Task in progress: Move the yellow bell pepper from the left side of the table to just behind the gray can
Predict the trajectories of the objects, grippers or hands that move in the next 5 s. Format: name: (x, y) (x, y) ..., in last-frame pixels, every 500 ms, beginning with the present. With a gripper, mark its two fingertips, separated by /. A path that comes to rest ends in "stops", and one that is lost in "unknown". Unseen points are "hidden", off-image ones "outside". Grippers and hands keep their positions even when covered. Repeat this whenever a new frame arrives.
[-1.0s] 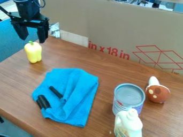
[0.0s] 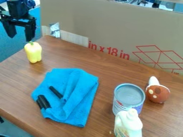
yellow bell pepper: (33, 52) (33, 52) (33, 52) (32, 52) (32, 52) (50, 53) (81, 53) (106, 56) (112, 71) (117, 73) (118, 73)
black robot gripper: (12, 37)/(29, 41) (18, 41)/(33, 43) (21, 45)/(35, 47) (23, 45)/(33, 47) (27, 45)/(30, 46) (46, 46)/(48, 46) (76, 45)/(79, 46) (101, 48)/(104, 49) (108, 63)/(111, 64) (114, 64)/(118, 66) (113, 59)/(125, 66)

